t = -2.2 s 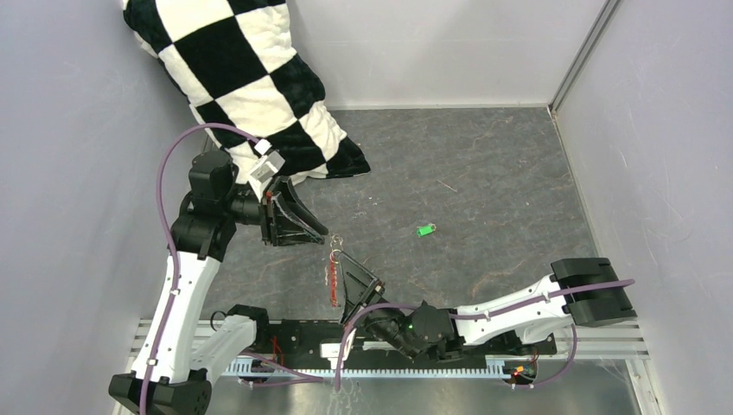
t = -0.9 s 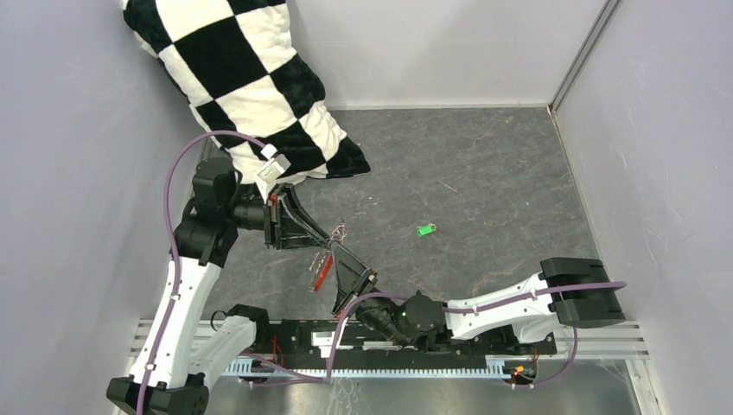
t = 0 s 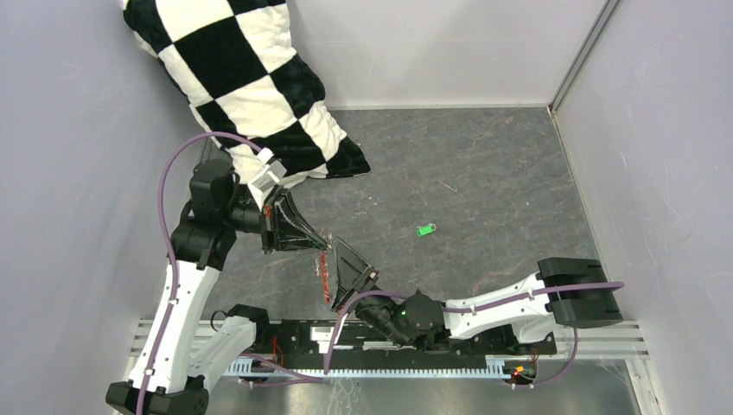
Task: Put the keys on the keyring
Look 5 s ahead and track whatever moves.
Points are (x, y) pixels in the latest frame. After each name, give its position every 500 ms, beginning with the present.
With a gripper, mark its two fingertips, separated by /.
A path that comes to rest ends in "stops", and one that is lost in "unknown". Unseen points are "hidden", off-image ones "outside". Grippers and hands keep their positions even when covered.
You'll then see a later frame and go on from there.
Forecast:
red-handled metal keyring holder: (325, 268) (326, 265) (324, 268) (322, 270) (321, 268) (324, 265) (321, 259) (331, 258) (339, 259) (333, 261) (333, 262)
robot's right gripper: (334, 240)/(333, 239) (350, 230)/(348, 214) (352, 252)/(358, 221) (337, 267)/(340, 247) (327, 258)/(330, 239) (321, 253)/(323, 243) (321, 247)/(321, 247) (332, 240)/(332, 240) (326, 242)/(326, 242) (327, 248)/(327, 248) (323, 248)/(323, 248)

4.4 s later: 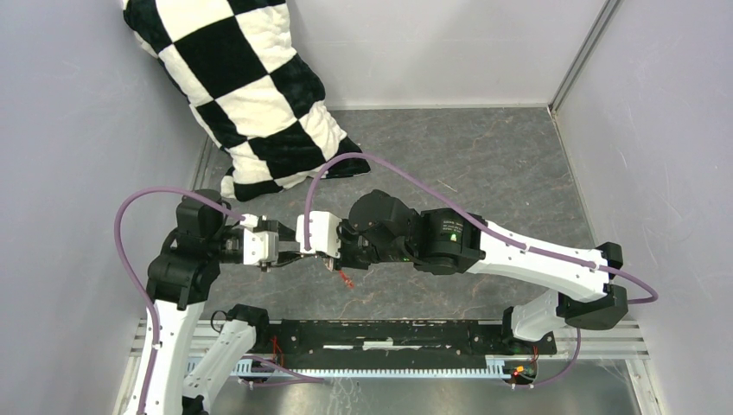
robot's right gripper: (327, 248)/(327, 248) (324, 249)/(324, 249) (315, 251)/(316, 238) (369, 241)/(376, 220) (344, 251)/(349, 233) (336, 252)/(339, 237) (329, 250)/(331, 241) (329, 246)/(330, 240) (327, 247)/(327, 247) (329, 243)/(329, 243) (332, 241)/(332, 241)

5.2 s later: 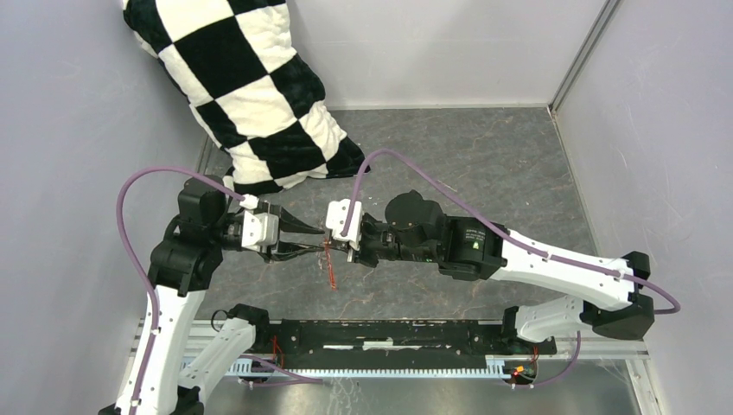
red-handled metal keyring holder: (329, 257) (332, 258) (335, 260) (338, 260) (339, 261) (338, 264) (334, 266) (330, 266) (338, 262) (345, 259) (340, 257)
robot's left gripper: (325, 233)/(325, 246) (325, 238)/(325, 242) (328, 244)/(328, 244) (338, 242)/(338, 242) (336, 249)/(336, 249) (335, 251)/(335, 251) (332, 256)/(332, 256) (333, 254)/(329, 266) (332, 239)/(330, 254) stops
robot's right gripper: (329, 243)/(329, 243) (326, 242)/(326, 242) (329, 243)/(331, 234) (366, 243)/(368, 236) (347, 251)/(350, 238) (339, 259)/(341, 248) (333, 257)/(335, 248) (331, 254)/(331, 254) (337, 244)/(337, 244) stops

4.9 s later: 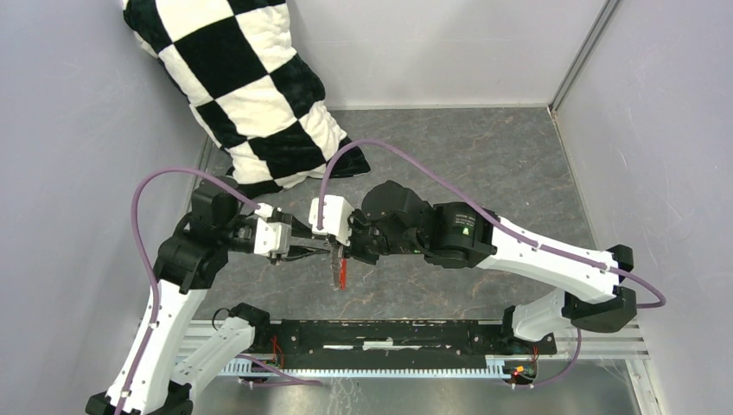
red-handled metal keyring holder: (340, 257) (341, 256) (342, 256) (345, 267) (345, 265) (350, 246) (351, 239) (349, 239) (347, 243) (348, 246) (350, 249)
robot's left gripper: (331, 240)/(331, 250) (331, 242)/(330, 248) (332, 245)/(332, 245) (335, 255)/(335, 255) (333, 257)/(333, 257) (340, 236)/(340, 236) (340, 232)/(340, 232) (339, 234)/(339, 234) (336, 236)/(336, 236) (335, 242)/(335, 242) (336, 242)/(336, 242)
robot's right gripper: (336, 243)/(336, 243) (338, 241)/(338, 241) (337, 243)/(337, 243) (352, 256)/(357, 235) (373, 278)/(384, 253) (363, 269)/(373, 238) (372, 258)/(366, 238) (350, 243)/(348, 240) (351, 250)/(351, 250) (357, 248)/(354, 244) (359, 247)/(358, 246)

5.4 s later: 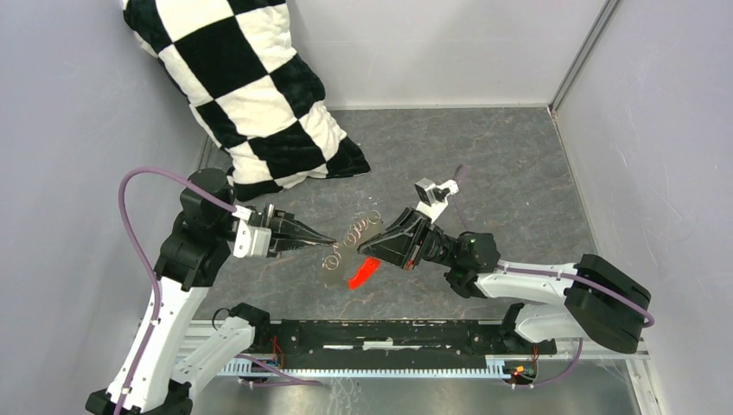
red-handled metal keyring holder: (353, 251) (349, 255) (348, 253) (347, 251) (344, 250) (341, 250) (339, 254) (344, 244) (343, 236) (338, 232) (336, 230)
robot's left gripper: (336, 242)/(336, 242) (333, 250)/(333, 250) (333, 251)/(333, 251) (332, 249)/(332, 249) (331, 251)/(331, 251) (332, 243)/(332, 243) (327, 250)/(327, 250) (336, 234)/(336, 234) (340, 218)/(340, 218) (333, 216)/(333, 216) (329, 218)/(329, 218)
robot's right gripper: (358, 247)/(358, 246) (350, 248)/(350, 247) (348, 242)/(347, 241) (355, 250)/(345, 239) (392, 240)/(392, 210) (381, 235)/(385, 209) (383, 230)/(387, 204) (383, 224)/(389, 198) (376, 216)/(385, 191) (360, 207)/(368, 186) (425, 226)/(440, 219)

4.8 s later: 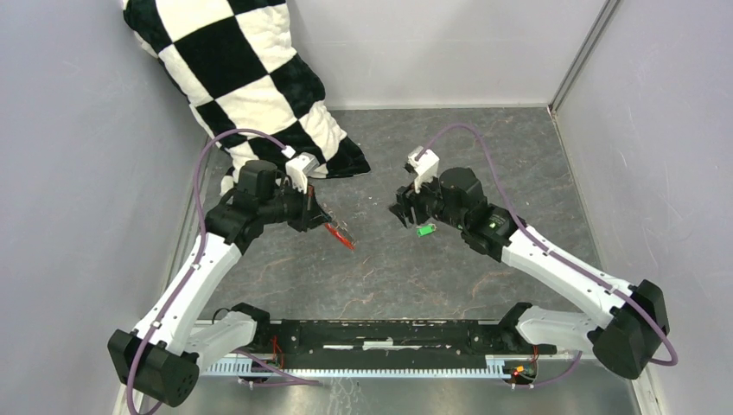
red-handled metal keyring holder: (336, 229) (336, 233) (335, 234) (334, 235) (336, 236) (336, 243) (337, 253) (338, 255) (335, 259) stops
key with green tag: (426, 229) (426, 229) (426, 229) (426, 229) (425, 228) (395, 239) (355, 261) (339, 275) stops
robot's left gripper: (330, 218)/(330, 218) (329, 222)/(329, 222) (329, 223)/(329, 223) (329, 224)/(329, 224) (330, 224)/(330, 224) (330, 225)/(330, 225) (331, 241)/(331, 241) (331, 249)/(331, 249) (331, 253)/(331, 253) (329, 258)/(329, 258) (329, 259)/(329, 259)
robot's right gripper: (392, 206)/(407, 193) (437, 236)/(448, 231) (431, 229)/(440, 224) (434, 229)/(438, 227) (432, 226)/(432, 226) (395, 225)/(395, 225) (356, 255)/(356, 255) (340, 264)/(340, 264) (341, 262)/(341, 262) (340, 262)/(340, 262) (348, 253)/(348, 253)

